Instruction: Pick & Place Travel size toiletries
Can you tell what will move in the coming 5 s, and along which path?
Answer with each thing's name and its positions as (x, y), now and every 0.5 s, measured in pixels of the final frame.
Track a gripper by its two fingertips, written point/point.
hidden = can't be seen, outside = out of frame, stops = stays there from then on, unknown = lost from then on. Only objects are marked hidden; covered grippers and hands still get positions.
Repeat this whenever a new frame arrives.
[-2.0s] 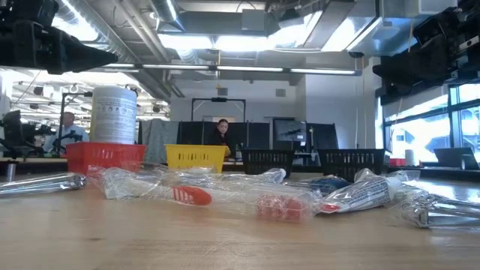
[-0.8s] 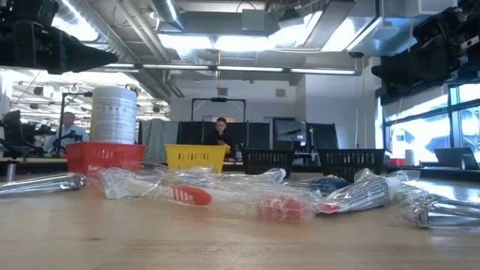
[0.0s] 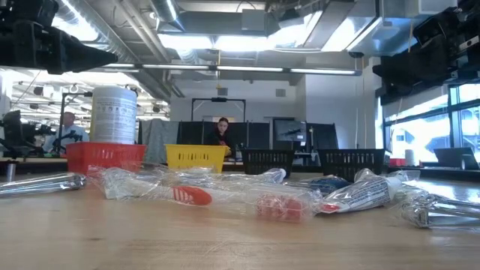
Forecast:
robot's left gripper: (117, 58)/(115, 57) (117, 59)/(116, 58) (118, 61)/(117, 61) (115, 54)/(113, 51) (111, 44)/(107, 39) (111, 45)/(108, 40) (118, 54)/(116, 48) (121, 44)/(118, 37) (146, 61)/(145, 56) (181, 80)/(180, 76) (207, 116)/(205, 113)
robot's right gripper: (381, 64)/(373, 70) (381, 64)/(372, 70) (382, 63)/(372, 71) (381, 64)/(372, 70) (380, 64)/(373, 70) (381, 64)/(372, 70) (382, 63)/(372, 71) (377, 67)/(368, 72) (360, 62)/(360, 62) (366, 34)/(366, 36) (365, 17)/(365, 20)

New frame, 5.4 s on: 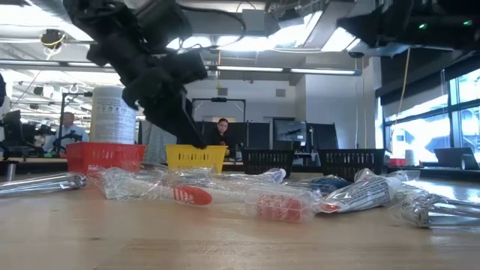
wrapped white toothbrush: (163, 175) (162, 175) (152, 161) (128, 130) (117, 124) (117, 136) (116, 149) stops
robot's left gripper: (205, 149)/(202, 148) (189, 184)/(184, 187) (187, 174)/(186, 174) (169, 128)/(170, 128) (150, 120)/(150, 121) (143, 142)/(141, 145) (147, 141)/(145, 144) (153, 121)/(152, 124) (136, 115)/(137, 107) (68, 152)/(64, 148) (51, 190)/(47, 190)
robot's right gripper: (333, 26)/(332, 28) (302, 56)/(303, 57) (292, 69)/(293, 69) (292, 69)/(293, 69) (292, 70)/(293, 70) (292, 70)/(293, 70) (292, 70)/(293, 70) (292, 70)/(293, 70) (292, 67)/(292, 69) (295, 72)/(294, 75) (295, 71)/(293, 75)

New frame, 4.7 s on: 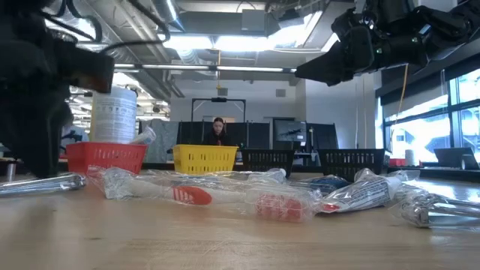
silver nail clipper: (39, 184) (37, 184) (120, 166) (147, 163) (175, 160) (197, 158) hidden hidden hidden hidden hidden
robot's left gripper: (54, 179)/(49, 179) (50, 191)/(46, 191) (139, 161)/(141, 161) (202, 129)/(204, 129) (199, 140)/(202, 140) (206, 141)/(210, 142) (207, 91)/(210, 88) (180, 109)/(181, 108) (177, 127)/(176, 128) stops
robot's right gripper: (295, 71)/(293, 75) (295, 71)/(293, 75) (295, 71)/(293, 74) (295, 71)/(293, 74) (295, 71)/(293, 74) (296, 73)/(294, 78) (298, 69)/(294, 75) (302, 61)/(295, 68) (286, 107)/(275, 110) (264, 173)/(253, 165) (271, 178)/(257, 169)

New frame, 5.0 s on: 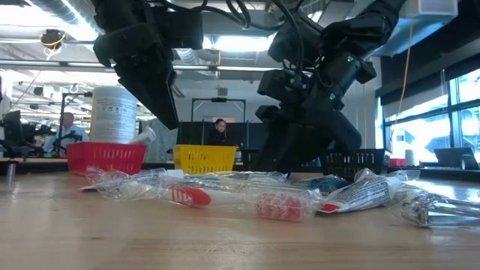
small toothpaste tube: (259, 180) (263, 178) (262, 178) (268, 178) (271, 171) (271, 151) (271, 132) hidden hidden hidden hidden
robot's left gripper: (177, 127)/(176, 127) (179, 126)/(178, 126) (180, 126)/(179, 126) (180, 126)/(179, 126) (180, 126)/(179, 126) (180, 126)/(179, 126) (180, 126)/(179, 126) (180, 125)/(179, 126) (181, 125)/(180, 125) (176, 127)/(174, 128) (166, 130)/(165, 132)
robot's right gripper: (271, 178)/(257, 169) (283, 164)/(268, 157) (281, 180)/(267, 170) (277, 178)/(268, 172) (277, 177)/(272, 174) (267, 128)/(266, 124) (275, 133)/(275, 129) (271, 137)/(271, 130) (290, 143)/(284, 143) (312, 164)/(298, 163) (297, 156)/(283, 156)

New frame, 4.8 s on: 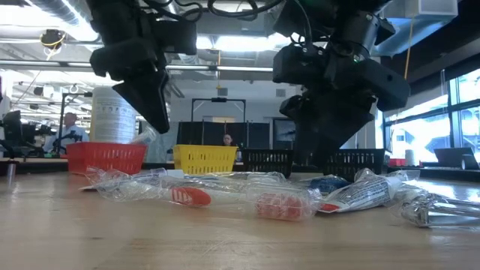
wrapped blue razor: (325, 184) (325, 184) (325, 184) (325, 184) (325, 185) (328, 179) (339, 146) (357, 133) (368, 119) (376, 122) hidden
black basket: (352, 164) (352, 164) (352, 164) (352, 164) (352, 164) (352, 164) (352, 164) (363, 165) (374, 165) stops
toiletry in clear wrapper: (381, 181) (381, 181) (381, 181) (381, 181) (381, 181) (408, 182) (419, 182) stops
robot's right gripper: (314, 165)/(297, 163) (299, 157)/(286, 156) (322, 162)/(306, 162) (336, 167)/(315, 166) (329, 186)/(312, 184) (321, 184)/(318, 184) (333, 137)/(329, 136) (352, 135)/(349, 134) (354, 130)/(352, 129) (370, 117)/(368, 116) (370, 146)/(367, 143)

